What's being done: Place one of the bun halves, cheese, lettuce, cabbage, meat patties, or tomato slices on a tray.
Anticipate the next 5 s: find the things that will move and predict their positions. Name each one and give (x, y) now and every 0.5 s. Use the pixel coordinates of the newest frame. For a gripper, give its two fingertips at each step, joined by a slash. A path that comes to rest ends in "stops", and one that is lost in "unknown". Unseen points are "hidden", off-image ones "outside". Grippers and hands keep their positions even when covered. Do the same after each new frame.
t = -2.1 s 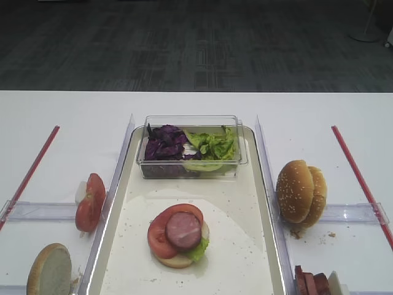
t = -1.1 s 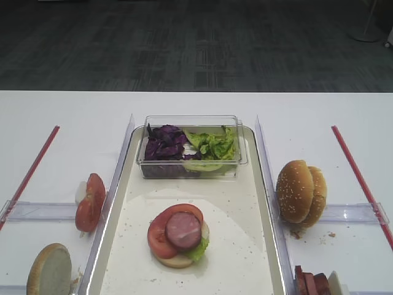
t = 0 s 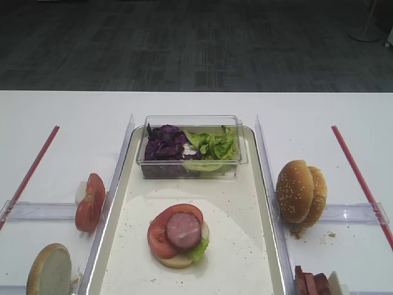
robot's left gripper: outside outside outside/(24, 110) (29, 107)/(59, 107) (43, 114)/(71, 113) (67, 114)/(91, 116) (118, 114)/(141, 119) (150, 106)/(173, 113) (152, 105)/(175, 111) (155, 107)/(177, 114) (159, 122)/(180, 128)

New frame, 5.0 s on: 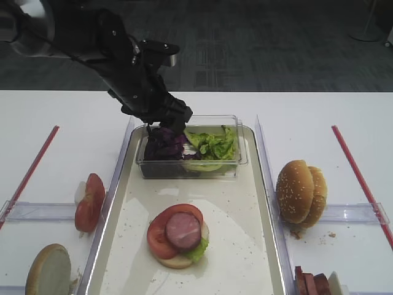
robot's left gripper: (159, 122)/(180, 128) (162, 136)/(181, 142) (167, 140)/(186, 146) (168, 140)/(185, 147) (168, 142)/(183, 149) (168, 143)/(181, 148) (169, 144)/(178, 148) stops

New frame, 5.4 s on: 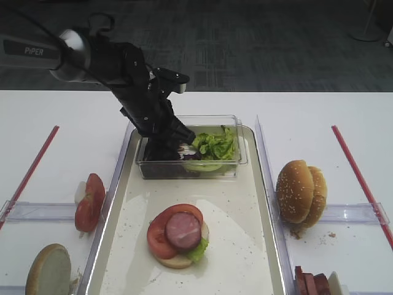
clump of purple cabbage strips: (163, 147) (163, 145) (163, 144) (164, 147) (164, 147) (165, 146) (164, 139) (164, 127) (164, 123) (167, 133) (180, 145)
robot's left gripper: (170, 145)/(177, 148) (172, 139)/(179, 142) (171, 136)/(178, 139) (169, 146)/(175, 149) (172, 147)/(173, 147) (171, 147)/(172, 148) (170, 141)/(171, 141) (170, 122)/(171, 122) (171, 115)/(172, 116) (167, 129)/(168, 129) (181, 139)/(182, 139)

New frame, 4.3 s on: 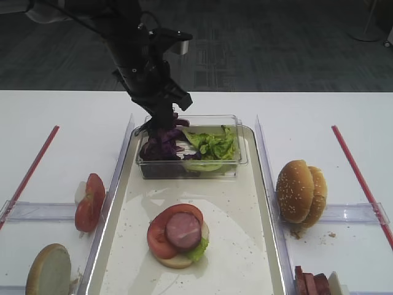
clump of purple cabbage strips: (161, 128) (174, 140) (187, 151) (192, 148) (189, 145) (189, 143) (187, 155) (174, 189) (169, 214) (167, 221) (169, 220)
robot's left gripper: (167, 123)/(168, 123) (172, 134)/(173, 134) (193, 146)/(194, 146) (199, 143)/(200, 144) (197, 130)/(198, 131) (195, 140)/(196, 141) (200, 140)/(201, 141) (184, 181)/(185, 182) (179, 210)/(180, 211) (179, 215)/(180, 216) (182, 217)/(182, 218)

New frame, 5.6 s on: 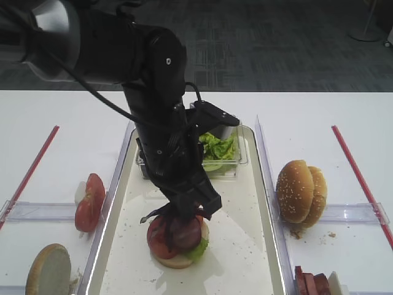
clump of purple cabbage strips: (172, 219) (170, 217) (169, 219) (167, 231) (166, 232) (167, 232) (170, 234) (170, 235) (173, 237) stops
robot's left gripper: (186, 211)/(187, 212) (181, 208)/(182, 209) (180, 212)/(181, 213) (178, 226)/(179, 227) (178, 227)/(179, 228) (180, 226)/(181, 227) (183, 226)/(185, 228) (184, 223)/(189, 228) (183, 215)/(196, 230) (183, 209)/(200, 228) (182, 208)/(202, 229)

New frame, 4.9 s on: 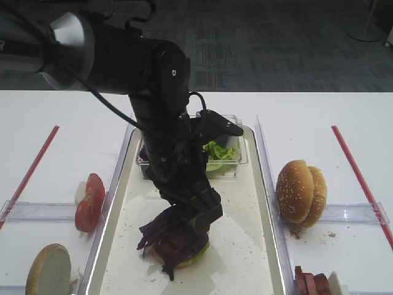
robot's left gripper: (182, 208)/(202, 229) (179, 208)/(201, 233) (174, 211)/(199, 239) (177, 199)/(204, 225) (195, 165)/(226, 188) (192, 163)/(222, 186) (170, 149)/(198, 170) (112, 123)/(140, 136) (60, 112)/(90, 119) (16, 109)/(50, 111) (14, 109)/(49, 110)

